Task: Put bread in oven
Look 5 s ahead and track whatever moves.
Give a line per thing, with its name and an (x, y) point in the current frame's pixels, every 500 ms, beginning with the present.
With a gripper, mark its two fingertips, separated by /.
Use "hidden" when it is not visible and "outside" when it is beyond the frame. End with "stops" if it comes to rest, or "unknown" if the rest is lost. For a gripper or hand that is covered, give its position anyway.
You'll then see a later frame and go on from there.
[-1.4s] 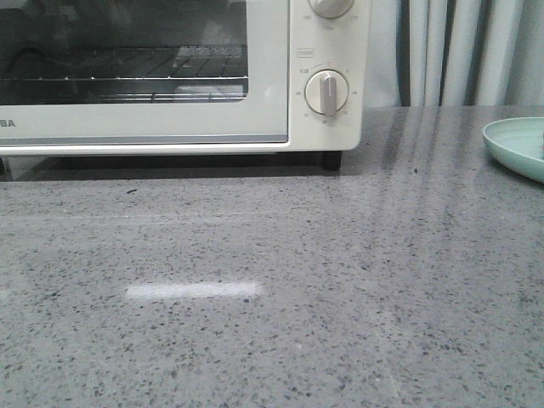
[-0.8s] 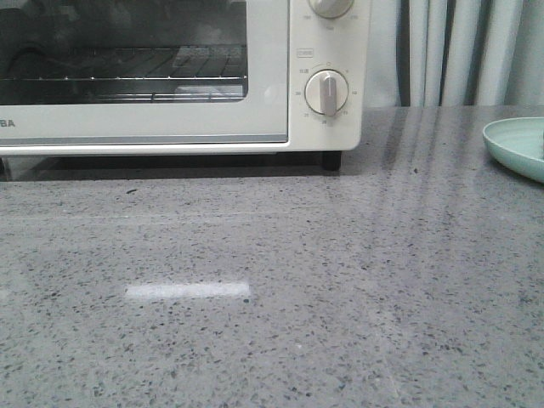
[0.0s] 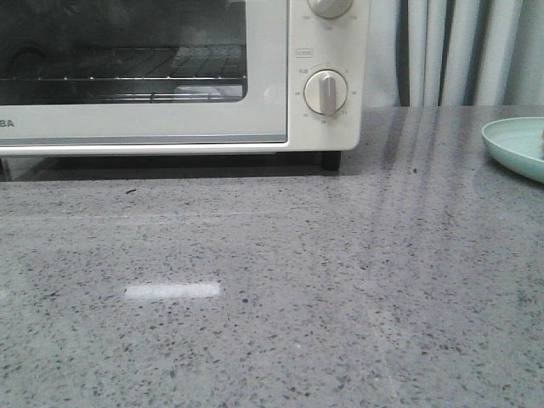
glass oven door: (142, 71) (142, 71) (142, 71) (142, 71) (142, 71) (142, 71) (143, 97) (143, 201) stops

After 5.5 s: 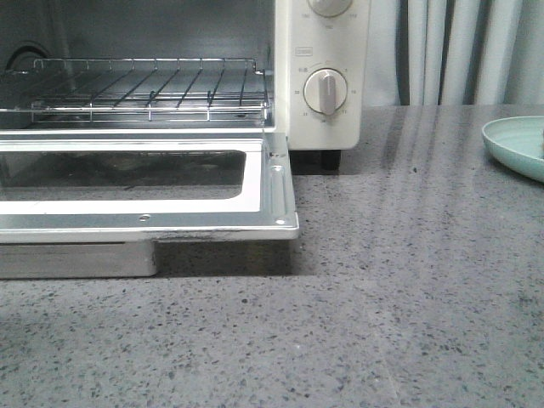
golden croissant bread: (542, 141) (542, 141) hidden hidden (140, 1) (112, 28) (100, 51) (113, 57) (122, 61) stops
right gripper: outside outside outside outside outside (121, 65)/(136, 55) (117, 75)/(163, 56) outside outside outside outside

